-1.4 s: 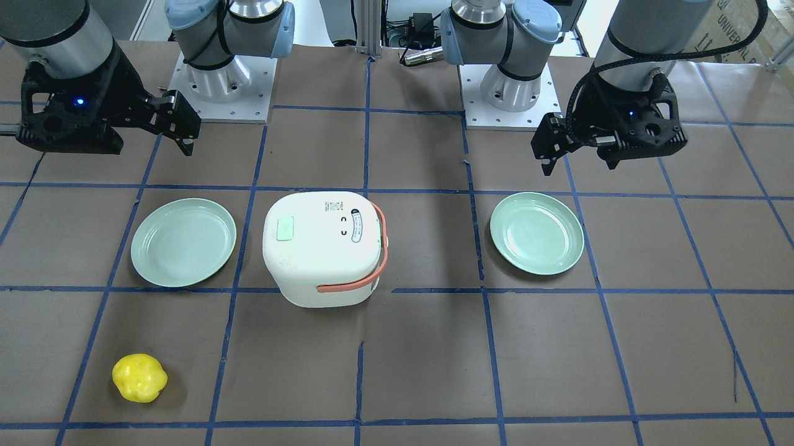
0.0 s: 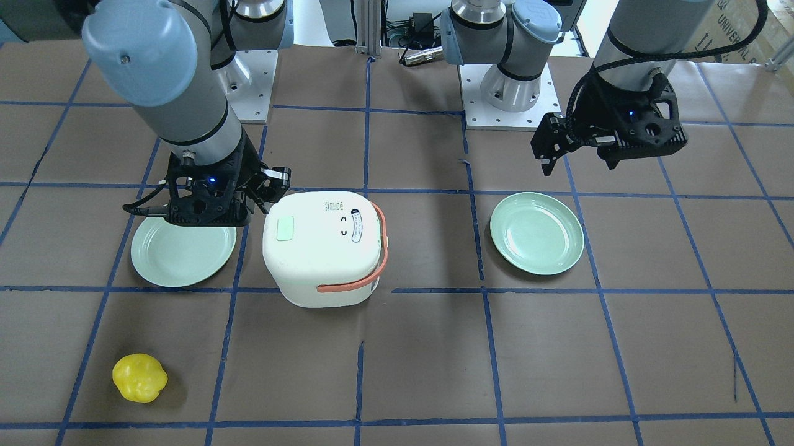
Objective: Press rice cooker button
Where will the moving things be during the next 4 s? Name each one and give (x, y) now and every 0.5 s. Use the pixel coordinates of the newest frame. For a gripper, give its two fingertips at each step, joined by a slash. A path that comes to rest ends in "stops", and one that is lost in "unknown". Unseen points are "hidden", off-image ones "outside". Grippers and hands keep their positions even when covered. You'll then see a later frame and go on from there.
white rice cooker lid: (323, 238) (323, 238) (323, 238) (323, 238) (322, 237) (322, 236) (334, 224) (359, 204) (367, 197)
robot's right gripper: (268, 207)/(247, 207) (273, 218)/(273, 218) (278, 224)/(278, 224) (283, 223)/(283, 223) (284, 229)/(284, 229) (284, 233)/(284, 233) (281, 213)/(279, 213) (259, 178)/(219, 175) (212, 166)/(145, 163)

